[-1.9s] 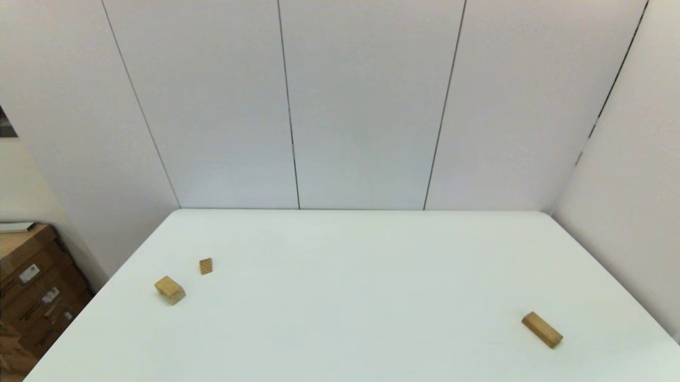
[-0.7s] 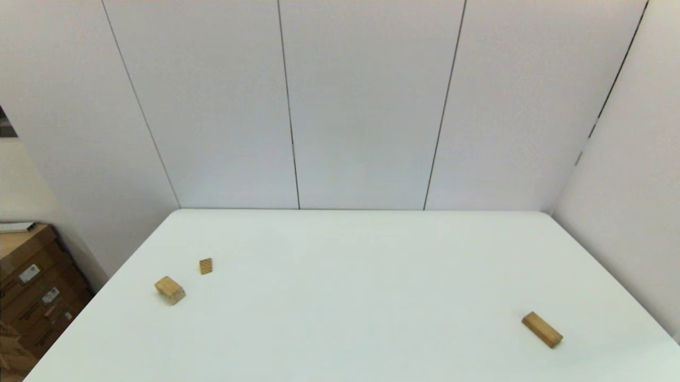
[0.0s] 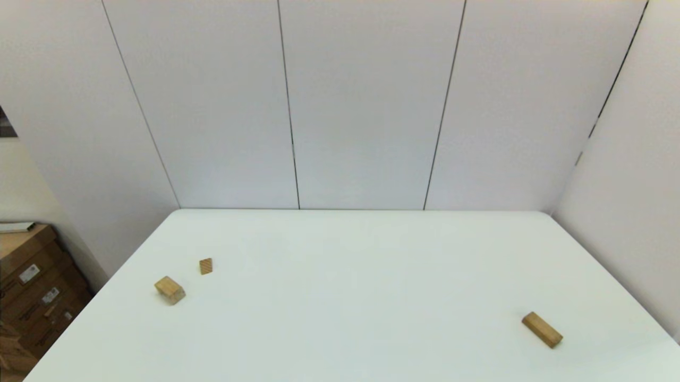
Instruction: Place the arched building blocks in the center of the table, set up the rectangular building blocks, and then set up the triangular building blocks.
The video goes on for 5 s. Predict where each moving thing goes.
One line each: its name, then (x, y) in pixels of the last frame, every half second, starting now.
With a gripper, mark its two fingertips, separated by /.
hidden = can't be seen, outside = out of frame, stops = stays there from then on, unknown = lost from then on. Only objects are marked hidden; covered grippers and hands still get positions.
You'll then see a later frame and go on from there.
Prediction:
robot's left gripper: outside outside (26, 256)/(98, 260) (95, 243)/(155, 230) (134, 272)/(182, 246) (142, 295)/(187, 267) (136, 304)/(180, 276) (139, 302)/(181, 274) (143, 302)/(185, 273) (149, 305)/(191, 277) (153, 301)/(187, 278)

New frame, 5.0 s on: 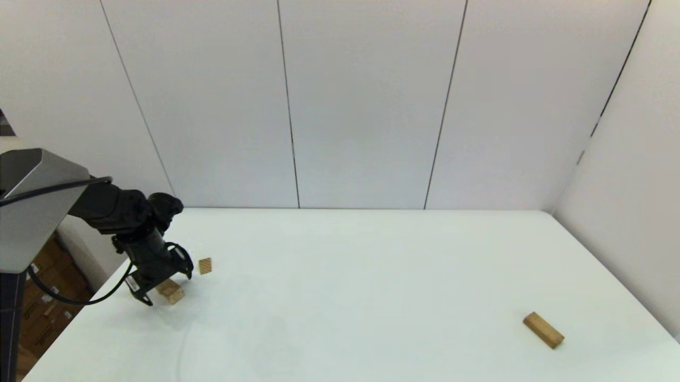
arched wooden block: (170, 290) (171, 290) (165, 283) (158, 278) (150, 277) (150, 275) (179, 270) (240, 272) (301, 278) (346, 299) (367, 314)
robot's left gripper: (153, 301)/(187, 278) (166, 291)/(177, 284) (159, 290)/(170, 282) (155, 279)/(169, 273) (147, 272)/(161, 271) (148, 267)/(156, 275) (182, 261)/(180, 275) (246, 264)/(244, 278) (304, 271)/(303, 285) (353, 292)/(353, 306) (370, 306)/(373, 319)

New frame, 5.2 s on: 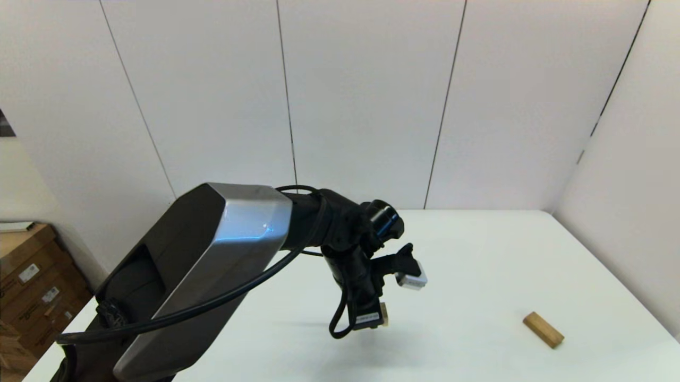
robot's left gripper: (371, 308)/(373, 321) (372, 310)/(375, 322) (370, 309)/(373, 321) (368, 309)/(370, 321) (368, 310)/(370, 323) (368, 311)/(370, 323) (367, 310)/(369, 322) (367, 311)/(368, 323) (363, 304)/(366, 328) (363, 290)/(369, 329) (353, 232)/(368, 278)

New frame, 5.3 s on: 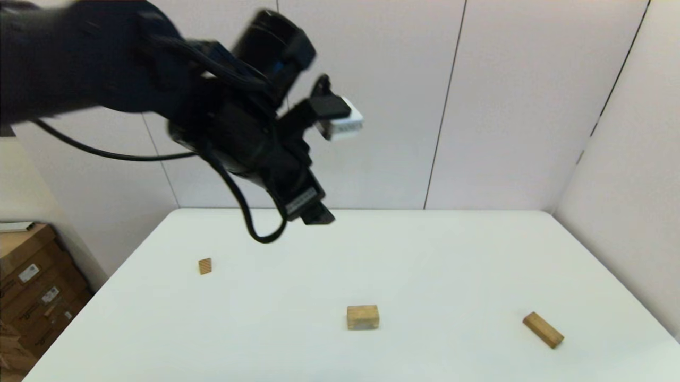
robot's left gripper: (305, 173)/(334, 220) (19, 132)/(91, 183) outside outside outside outside outside stops

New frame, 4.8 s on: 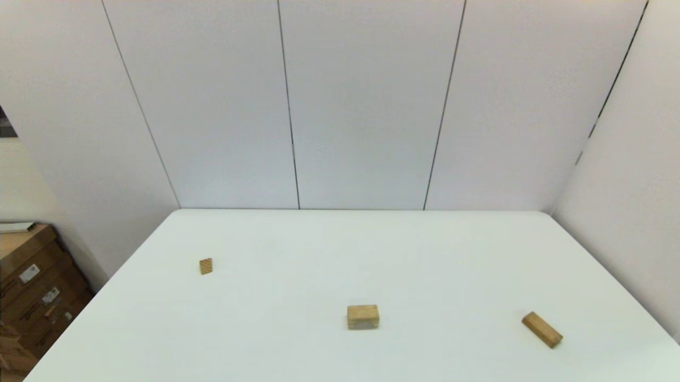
rectangular wooden block: (543, 329) (543, 329) (543, 329) (543, 329) (543, 329) (543, 329) (543, 329) (543, 329) (545, 328) (548, 318) (542, 303)
robot's right gripper: outside (656, 321)/outside (560, 267)/(617, 253) (547, 328)/(581, 300) (541, 347)/(571, 321) (528, 336)/(557, 313) (526, 339)/(555, 316) (532, 338)/(552, 321) (541, 331)/(547, 326) (547, 321)/(553, 315) (545, 309)/(550, 303)

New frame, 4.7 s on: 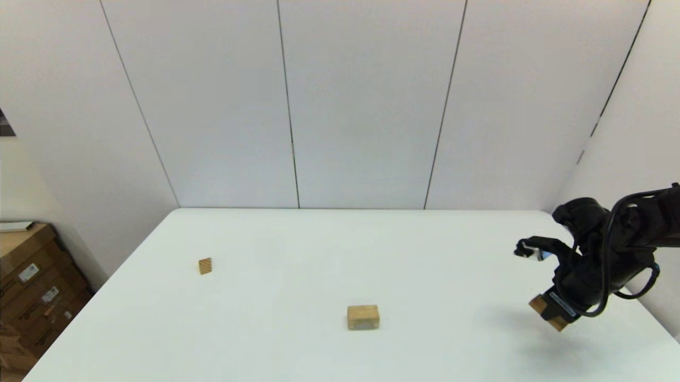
rectangular wooden block: (549, 313) (535, 294) (511, 285) (512, 293) (502, 290) (466, 287) (426, 294) (390, 303) (370, 313) (367, 310) (364, 309)
robot's right gripper: (547, 315)/(553, 310) (534, 298)/(539, 291) (510, 289)/(512, 281) (514, 298)/(511, 288) (508, 295)/(503, 284) (472, 291)/(467, 280) (424, 286)/(421, 275) (391, 307)/(389, 295) (371, 319)/(369, 307) (364, 312)/(363, 301) (365, 313)/(364, 302)

